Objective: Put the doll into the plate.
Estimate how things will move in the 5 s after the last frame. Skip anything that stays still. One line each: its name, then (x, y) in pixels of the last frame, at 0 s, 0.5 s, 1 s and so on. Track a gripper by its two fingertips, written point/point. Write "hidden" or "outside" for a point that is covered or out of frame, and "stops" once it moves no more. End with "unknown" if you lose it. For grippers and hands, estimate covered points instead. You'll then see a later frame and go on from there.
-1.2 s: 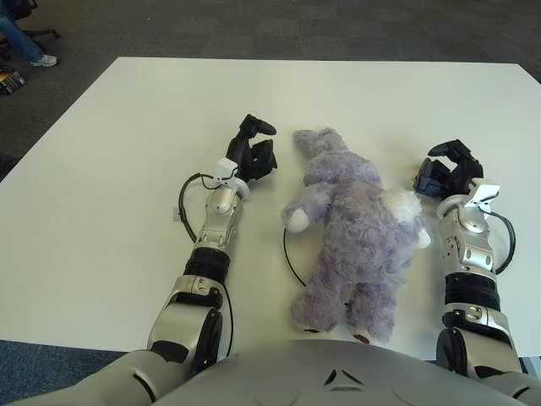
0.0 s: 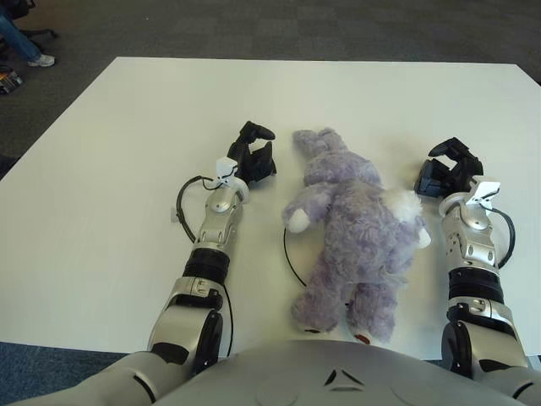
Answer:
left gripper: (270, 142)/(275, 137) (270, 140)/(272, 135) (268, 139)/(271, 134) (267, 137)/(269, 133) (265, 137)/(268, 132) stops

